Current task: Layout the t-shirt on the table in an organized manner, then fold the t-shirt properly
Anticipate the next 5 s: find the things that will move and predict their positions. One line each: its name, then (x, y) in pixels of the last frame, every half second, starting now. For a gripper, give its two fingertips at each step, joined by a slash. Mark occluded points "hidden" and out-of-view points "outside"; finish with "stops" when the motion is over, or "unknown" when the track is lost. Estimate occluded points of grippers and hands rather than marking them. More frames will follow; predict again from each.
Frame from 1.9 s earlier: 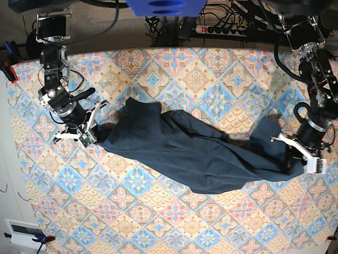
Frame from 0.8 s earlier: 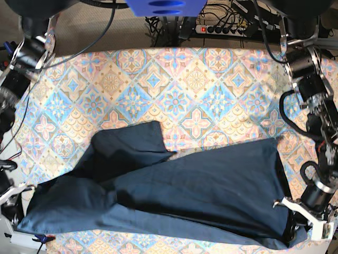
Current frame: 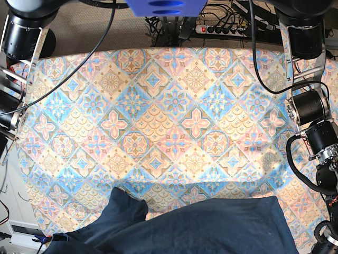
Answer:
dark blue t-shirt: (182, 244) (155, 194) (160, 161) (160, 146) (159, 136) (158, 126) (159, 124) stops
robot's left gripper: outside (277, 209)/(277, 209) (281, 143)/(281, 143) (276, 114)/(276, 114) (272, 95)/(272, 95) (267, 65)/(265, 64) (295, 87)/(269, 82) (292, 125)/(268, 130) (276, 137)/(261, 141) (277, 134)/(262, 138) (274, 132)/(261, 137)
robot's right gripper: outside (22, 223)/(22, 223) (49, 149)/(49, 149) (45, 117)/(45, 118) (43, 101)/(42, 101) (43, 99)/(42, 99) (37, 98)/(36, 98) stops

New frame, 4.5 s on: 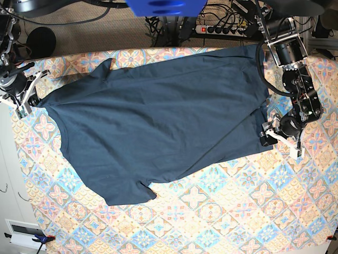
robot's left gripper: (277, 134)/(262, 138) (274, 132)/(261, 137) (266, 136)/(257, 139) (265, 140)/(263, 141) (282, 137)/(269, 145) (267, 137)/(253, 144) (276, 137)/(264, 144) (269, 136)/(257, 143) (267, 134)/(255, 142) (263, 131)/(253, 140) (269, 126)/(260, 135)

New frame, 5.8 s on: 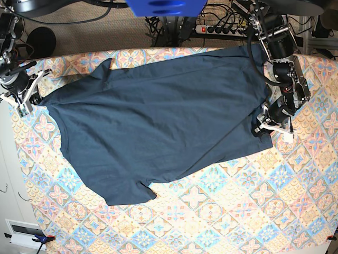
dark blue t-shirt: (160, 122) (158, 124) (157, 126) (157, 128) (156, 130) stops
robot's left gripper: (257, 128)/(252, 131) (256, 143)/(256, 143) (268, 137)/(264, 139) (272, 125)/(259, 132) (280, 134)/(268, 142) (281, 142)/(269, 151) (268, 142)/(257, 152) (275, 142)/(265, 151) (275, 137)/(265, 147) (265, 142)/(255, 152) (258, 146)/(258, 146)

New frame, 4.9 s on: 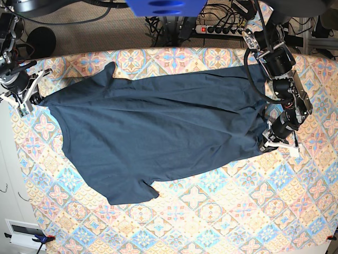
dark blue t-shirt: (156, 130) (158, 138) (158, 147) (159, 141) (155, 134) (155, 134) (154, 134) (154, 134) (154, 134) (154, 134) (155, 137)
robot's left gripper: (259, 146)/(258, 147) (270, 185)/(269, 186) (281, 197)/(281, 198) (290, 213)/(287, 215) (266, 192)/(262, 194) (280, 166)/(272, 171) (262, 160)/(250, 169) (265, 169)/(252, 177) (268, 168)/(255, 175) (252, 167)/(241, 171) (265, 206)/(264, 207)
robot's right gripper: (39, 96)/(39, 96) (29, 99)/(28, 100) (32, 88)/(31, 89) (24, 107)/(23, 107) (41, 125)/(40, 126) (41, 125)/(40, 125) (40, 125)/(40, 125) (41, 125)/(40, 125) (40, 125)/(40, 125) (41, 124)/(40, 124) (37, 124)/(36, 124)

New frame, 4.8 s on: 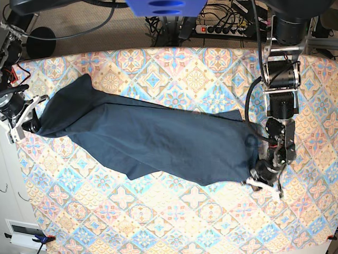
dark blue t-shirt: (154, 135) (157, 140) (160, 145) stops
robot's left gripper: (253, 180)/(252, 180) (273, 241)/(272, 241) (291, 214)/(282, 220) (272, 147)/(262, 151) (273, 121)/(264, 125) (257, 124)/(248, 127) (252, 127)/(251, 127) (261, 125)/(261, 125) (269, 118)/(263, 120) (260, 119)/(244, 124) (227, 112)/(227, 112)
robot's right gripper: (40, 124)/(39, 124) (43, 122)/(43, 122) (47, 121)/(46, 121) (51, 122)/(51, 122) stops

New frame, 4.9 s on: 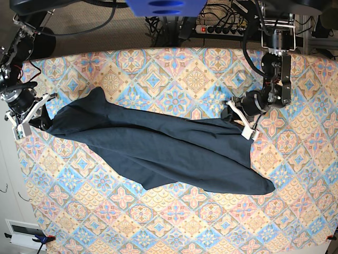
dark blue t-shirt: (162, 146) (162, 146) (162, 146) (162, 146) (162, 146) (162, 146) (162, 146) (162, 146) (170, 127) (169, 122) (165, 123)
robot's left gripper: (230, 115)/(226, 114) (260, 113)/(260, 113) (263, 116)/(249, 119) (247, 122)/(234, 125) (234, 113)/(224, 118) (248, 116)/(238, 122) (240, 123)/(232, 128) (236, 123)/(235, 123) (252, 100)/(252, 100) (262, 96)/(261, 96) (258, 128)/(258, 129)
robot's right gripper: (51, 122)/(50, 122) (51, 121)/(50, 121) (51, 121)/(51, 121) (51, 121)/(51, 121) (51, 121)/(51, 121) (51, 121)/(51, 121) (51, 121)/(51, 121) (51, 121)/(51, 121) (49, 105)/(49, 106) (39, 96)/(37, 97) (38, 114)/(38, 114)

